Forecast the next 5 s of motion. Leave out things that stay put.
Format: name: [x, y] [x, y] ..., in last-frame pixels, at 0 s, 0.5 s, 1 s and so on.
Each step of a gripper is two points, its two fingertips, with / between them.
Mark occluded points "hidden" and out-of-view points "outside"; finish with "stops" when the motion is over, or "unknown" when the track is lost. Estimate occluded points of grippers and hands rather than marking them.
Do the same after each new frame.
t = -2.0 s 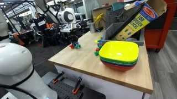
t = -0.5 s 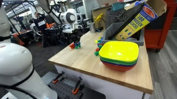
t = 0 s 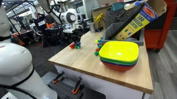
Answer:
gripper: [78, 46]/[76, 45] [78, 46]/[76, 45] [78, 46]/[76, 45] [77, 46]/[76, 45] [77, 46]/[76, 45] [77, 46]/[75, 45] [78, 46]/[73, 45] [78, 45]/[73, 44] [77, 41]/[72, 40] [71, 39]/[66, 39] [68, 42]/[62, 41]

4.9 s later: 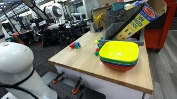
gripper: [68, 41]/[62, 41] [69, 44]/[64, 44] [69, 46]/[64, 46] [71, 46]/[65, 45] [72, 46]/[67, 45] stops

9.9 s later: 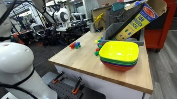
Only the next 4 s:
gripper: [73, 42]/[67, 41] [77, 41]/[72, 40] [79, 41]/[74, 40] [80, 43]/[75, 42] [79, 44]/[74, 43] [79, 45]/[74, 44] [79, 44]/[74, 43] [76, 36]/[71, 35] [72, 29]/[66, 29]

